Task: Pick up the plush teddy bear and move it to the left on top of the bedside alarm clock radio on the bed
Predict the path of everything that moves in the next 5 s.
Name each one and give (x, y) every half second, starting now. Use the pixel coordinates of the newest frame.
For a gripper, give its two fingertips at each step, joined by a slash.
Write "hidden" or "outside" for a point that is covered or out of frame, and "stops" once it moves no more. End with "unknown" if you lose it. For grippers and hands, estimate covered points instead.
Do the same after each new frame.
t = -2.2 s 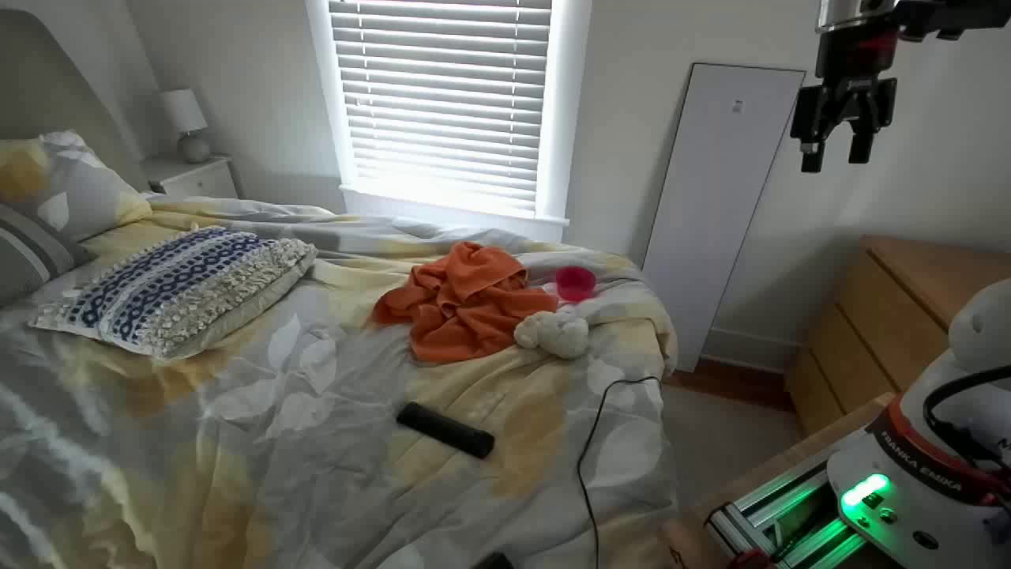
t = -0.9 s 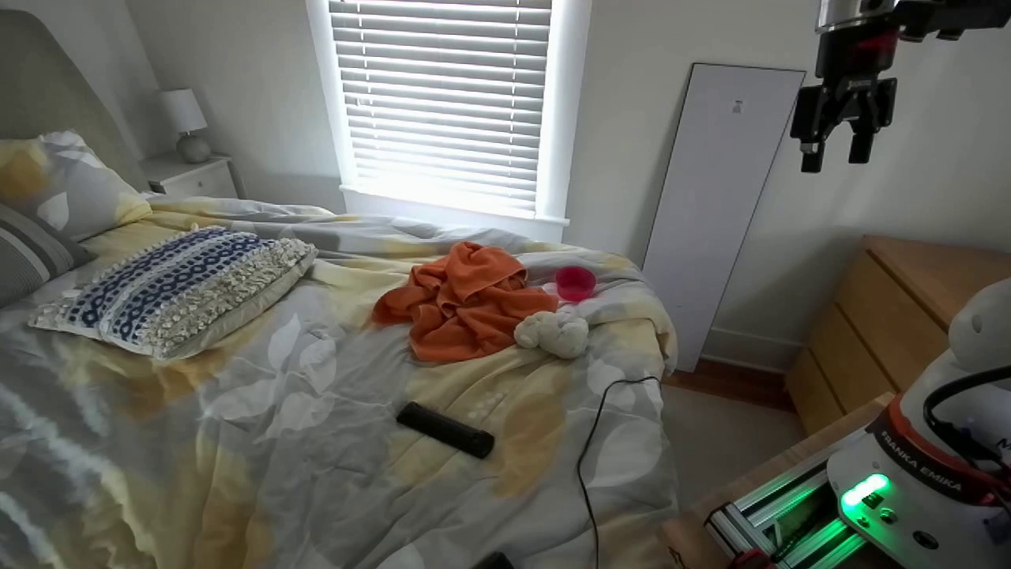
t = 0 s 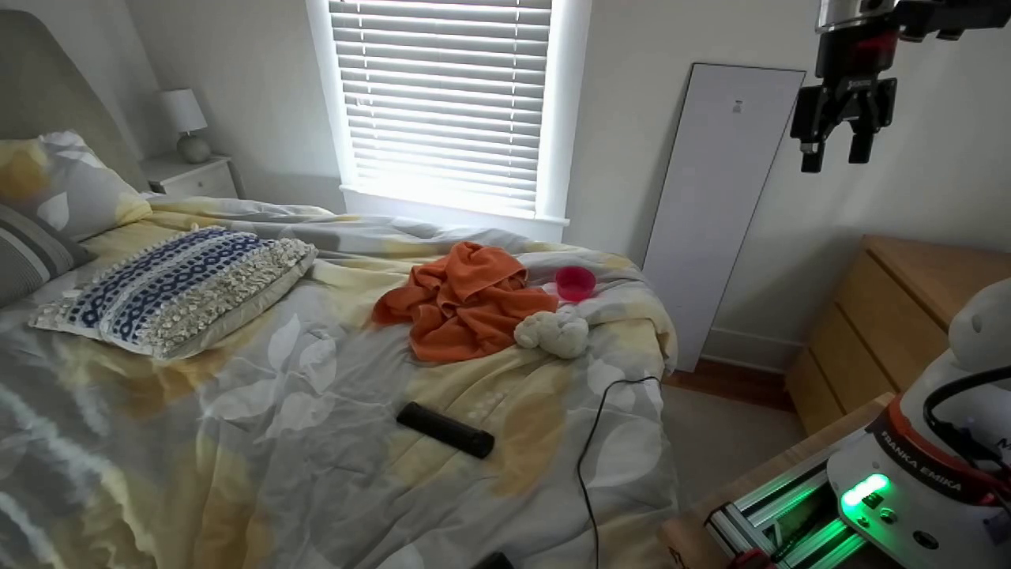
gripper: (857, 163)/(814, 172) (857, 163)/(814, 172) (825, 162)/(786, 174) (684, 165)/(658, 188) (614, 217)/(594, 240) (614, 265)/(595, 291) (610, 270)/(591, 295) (593, 284)/(580, 309) (574, 310)/(563, 333) (562, 321)/(553, 343) (563, 323)/(553, 344)

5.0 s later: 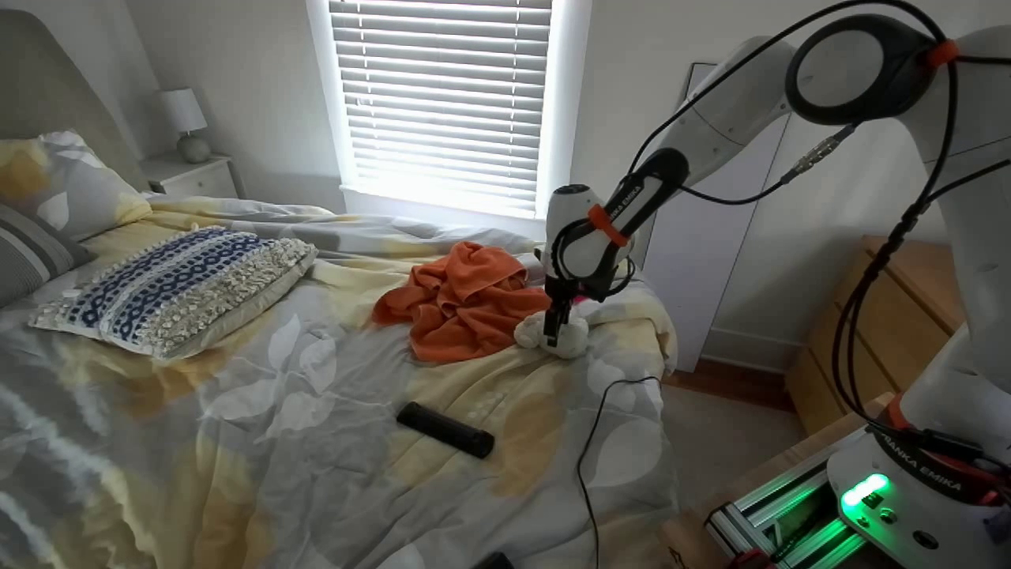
white plush teddy bear: (553, 332) (553, 333) (549, 336) (544, 334) (537, 337) (534, 363) (537, 390) (536, 398) (533, 408) (526, 449) (525, 491)
gripper: (563, 323)/(553, 344) (561, 329)/(551, 349) (556, 339)/(549, 352) (550, 342)/(549, 346) (540, 336)/(538, 338) (541, 369)/(542, 371) (552, 401)/(554, 402) (552, 404)/(554, 405) (551, 409)/(553, 410) (536, 453)/(537, 455) (537, 490)/(538, 493)

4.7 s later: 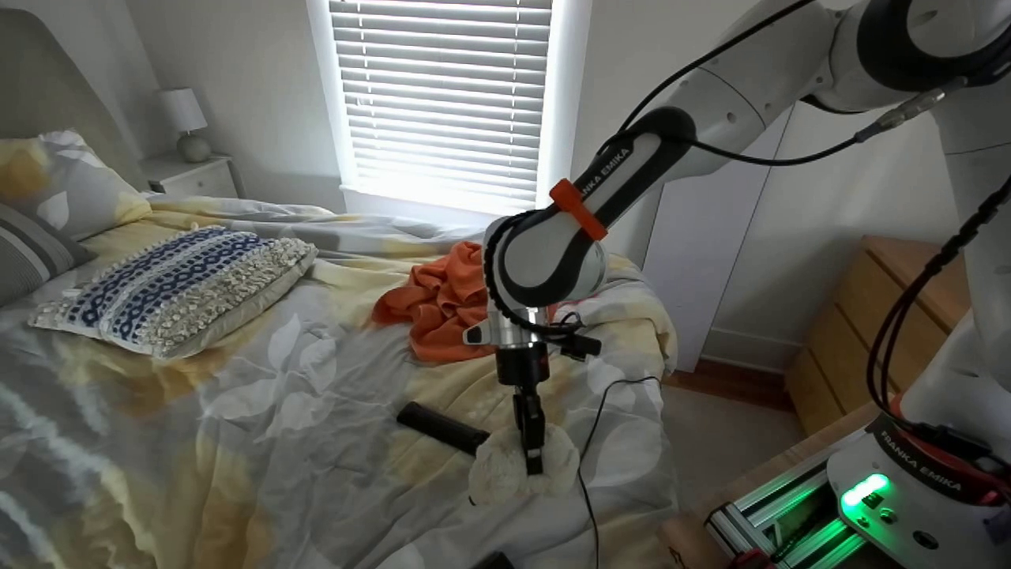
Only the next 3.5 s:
white plush teddy bear: (523, 465) (526, 504) (526, 541) (514, 547) (547, 566) stops
gripper: (535, 468)/(536, 471) (539, 504)/(541, 507) (537, 545)/(540, 549) (523, 545)/(530, 556) (509, 487)/(523, 512) (510, 431)/(518, 454) (510, 392)/(506, 419) (535, 358)/(525, 391)

